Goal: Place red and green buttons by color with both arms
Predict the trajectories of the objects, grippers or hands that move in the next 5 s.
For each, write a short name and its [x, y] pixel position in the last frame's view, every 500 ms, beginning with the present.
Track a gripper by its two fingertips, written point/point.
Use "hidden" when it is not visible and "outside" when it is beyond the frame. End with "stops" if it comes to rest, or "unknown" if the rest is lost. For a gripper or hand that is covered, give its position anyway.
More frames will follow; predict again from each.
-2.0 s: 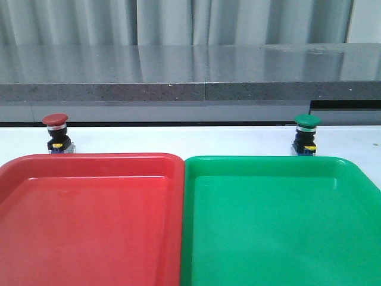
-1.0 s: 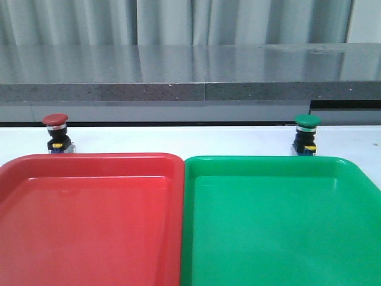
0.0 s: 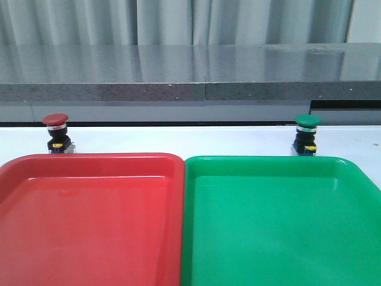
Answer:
red push button: [58, 135] [58, 135] [58, 135] [58, 135] [59, 133] [60, 123] [75, 105] [84, 129] [82, 160] [79, 167] [77, 169]
robot's left gripper: outside outside [2, 75]/[47, 70] [47, 127]/[84, 126] [56, 140]/[85, 140] [62, 130]/[80, 130] [73, 75]/[93, 72] [90, 140]/[112, 137] [84, 166]/[106, 162] [83, 169]/[106, 165] [75, 171]/[116, 164]

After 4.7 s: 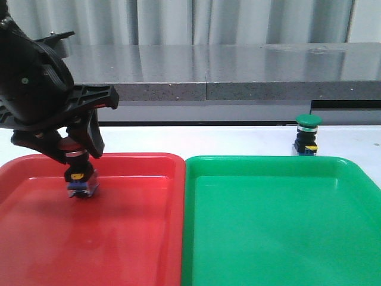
robot's left gripper: [81, 170]/[108, 165] [75, 170]/[116, 162] [41, 96]/[82, 86] outside outside stops

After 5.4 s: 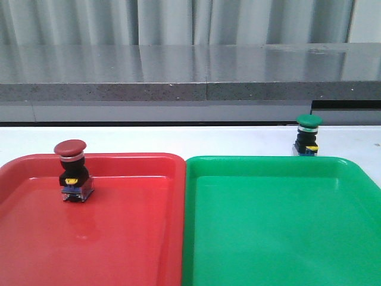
green push button: [306, 136] [306, 136] [306, 136] [306, 136] [306, 136] [306, 136] [306, 136] [308, 134] [309, 132] [301, 140] [293, 151]
robot's right gripper: outside outside outside outside outside [312, 61]/[350, 65] [292, 116]/[326, 118] [288, 136]/[320, 138] [291, 126]/[312, 128] [289, 79]/[312, 81] [275, 130]/[299, 131]

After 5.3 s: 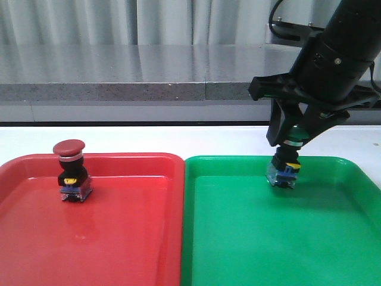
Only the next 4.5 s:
green push button: [288, 158] [287, 164] [285, 167] stops
robot's right gripper: [266, 149]/[290, 150] [264, 157]/[287, 158] [258, 161]/[294, 163] [268, 67]/[306, 71] outside outside stops

